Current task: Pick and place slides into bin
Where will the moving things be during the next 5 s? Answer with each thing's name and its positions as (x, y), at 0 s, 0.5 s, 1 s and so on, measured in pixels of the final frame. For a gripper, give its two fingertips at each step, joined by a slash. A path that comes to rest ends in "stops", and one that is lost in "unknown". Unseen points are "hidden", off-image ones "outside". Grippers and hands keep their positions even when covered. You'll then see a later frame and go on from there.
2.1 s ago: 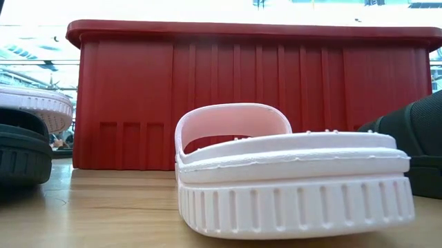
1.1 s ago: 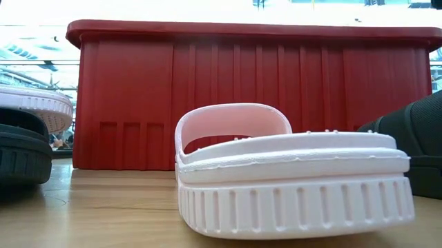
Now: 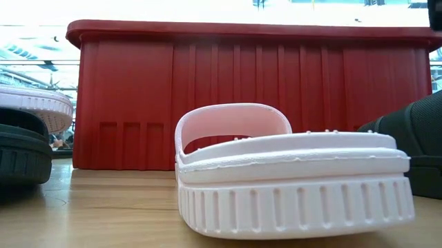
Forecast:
black slide sandal: (412, 146) (409, 147) (407, 146) (403, 142) (403, 139) (417, 147) (427, 154) stops
right gripper: outside (437, 93)/(441, 121) (441, 94)/(441, 121) (436, 89)/(440, 110) (434, 88)/(440, 105) (439, 94)/(441, 110) outside outside outside outside outside

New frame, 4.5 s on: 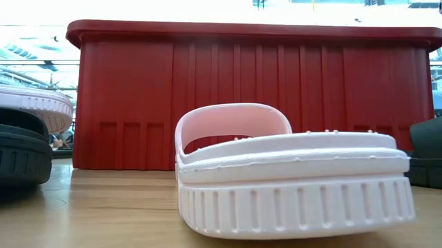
black slide sandal: (23, 148) (23, 148) (23, 148) (23, 145) (22, 146) (20, 146) (19, 147) (19, 147) (20, 147) (24, 148) (33, 148)
pale pink slide sandal: (35, 110) (35, 110) (35, 110) (39, 121) (40, 121) (40, 121) (40, 121) (40, 121) (41, 121) (41, 119) (40, 111)

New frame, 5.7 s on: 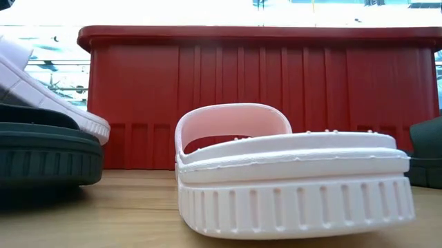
black slide sandal: (47, 148) (47, 147) (44, 147) (36, 150) (30, 152) stops
pale pink slide sandal: (39, 99) (39, 100) (40, 100) (43, 101) (46, 103) stops

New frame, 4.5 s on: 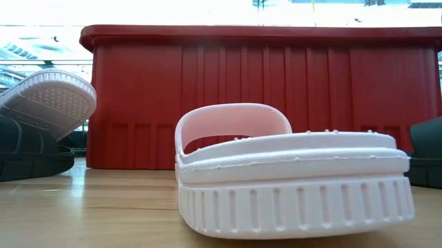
pale pink slide sandal: (48, 105) (48, 105) (48, 105) (48, 105) (48, 105) (46, 105) (40, 105) (39, 105) (35, 103) stops

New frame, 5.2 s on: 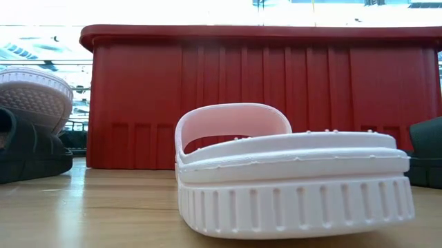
left gripper: outside outside outside outside (278, 76)/(258, 77) (278, 79)/(258, 81) (278, 80)/(259, 81) (278, 80)/(259, 81) (278, 79)/(259, 81) (276, 70)/(257, 72) (263, 13)/(260, 12)
right gripper: outside outside outside outside outside (292, 17)/(297, 19) (281, 30)/(289, 33) (278, 38)/(286, 42) (280, 41)/(288, 45) (283, 45)/(291, 50) (293, 65)/(303, 69)

